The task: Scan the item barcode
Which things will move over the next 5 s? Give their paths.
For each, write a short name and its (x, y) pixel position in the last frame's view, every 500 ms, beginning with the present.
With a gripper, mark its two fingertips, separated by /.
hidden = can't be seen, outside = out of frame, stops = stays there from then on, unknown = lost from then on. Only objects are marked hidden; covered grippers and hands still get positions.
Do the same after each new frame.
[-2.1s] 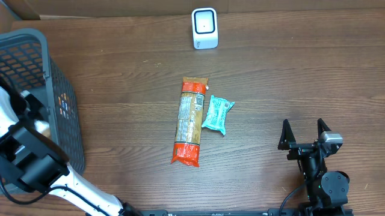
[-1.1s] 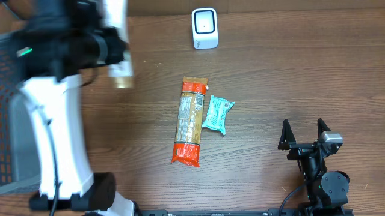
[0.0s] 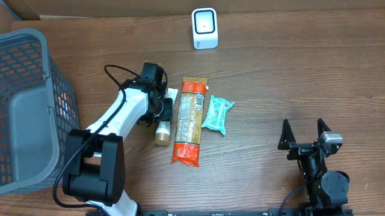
small orange packet: (63, 105) hidden hidden (63, 105) (63, 105) (63, 105) (63, 105) (62, 106) (62, 108) (58, 106) (41, 90)
robot's left gripper: (161, 117)/(171, 117) (155, 117)/(179, 116) (146, 66)/(175, 65) (52, 65)/(92, 49) outside/(20, 75) (1, 117)/(23, 88) (20, 107)/(42, 88) (45, 106)/(61, 94) (52, 105)/(67, 95) (57, 112)/(70, 105) (63, 112)/(63, 111)

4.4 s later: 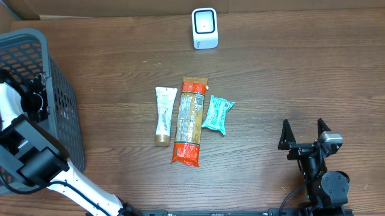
small orange packet: (62, 109) (44, 93) (26, 78) (97, 88) (167, 98) (238, 107) (237, 109) stops
robot's left gripper: (56, 110)/(71, 102) (63, 111)/(63, 111) (25, 80)/(25, 80) (69, 33)/(69, 33) (195, 66)/(195, 66) (239, 103)/(241, 104) (229, 104)/(250, 107) (193, 85)/(220, 87) (121, 85)/(150, 77) (109, 106)/(139, 96) (80, 127)/(108, 115)

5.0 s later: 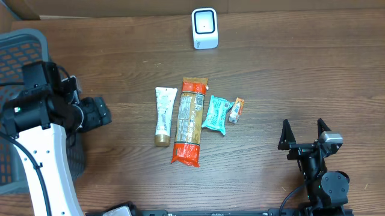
grey plastic basket: (36, 111) (34, 113) (32, 115) (28, 118) stops
robot's left gripper: (80, 127)/(108, 115) (65, 132)/(92, 117) (60, 130)/(86, 114) (55, 126)/(81, 110) (92, 97)/(126, 95) (98, 108)/(129, 105) stops
robot's right gripper: (286, 121)/(318, 120) (286, 121)/(318, 120) (286, 121)/(318, 120) (286, 121)/(318, 120) (286, 121)/(318, 120) (286, 121)/(318, 120) (286, 121)/(318, 120) (286, 121)/(318, 120) (286, 121)/(318, 120) (286, 121)/(318, 120) (277, 125)/(307, 119)

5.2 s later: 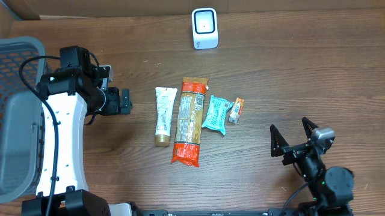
robot's right gripper: (272, 127)/(302, 119) (259, 104)/(286, 98) (247, 96)/(261, 100) (240, 105)/(251, 110) (239, 109)/(248, 113) (230, 108)/(239, 112) (229, 108)/(242, 112) (234, 110)/(247, 115) (222, 107)/(235, 111) (240, 102)/(253, 109) (230, 112)/(234, 114)

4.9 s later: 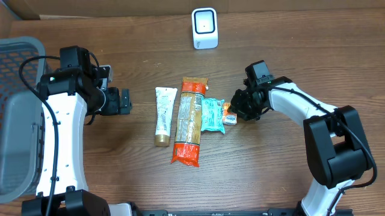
small orange packet: (230, 113) (235, 109) (237, 108) (237, 108) (236, 109) (235, 109) (230, 91) (231, 73) (231, 64) (230, 64) (218, 70)
robot's right gripper: (229, 112)/(235, 114) (235, 110)/(239, 110) (241, 101)/(256, 103) (240, 107)/(248, 108) (238, 110)/(245, 111) (239, 111)/(240, 111) (234, 96)/(234, 96) (235, 74)/(235, 74) (236, 67)/(235, 67) (232, 66)/(232, 66) (222, 72)/(222, 72)

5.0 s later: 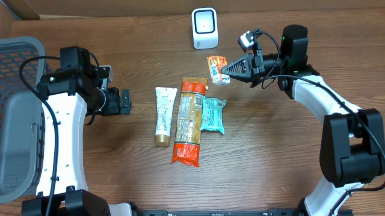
small orange packet: (218, 70) (221, 76) (223, 57) (214, 23) (205, 9) (205, 18) hidden hidden (291, 76) (289, 104) (292, 107)
robot's right gripper: (222, 72)/(222, 72) (226, 79)/(226, 79) (236, 37)/(236, 37) outside (212, 16)/(212, 16) (210, 18)/(210, 18) (213, 22)/(213, 22) (274, 45)/(274, 45) (301, 78)/(301, 78) (290, 100)/(299, 108) (264, 90)/(277, 97)

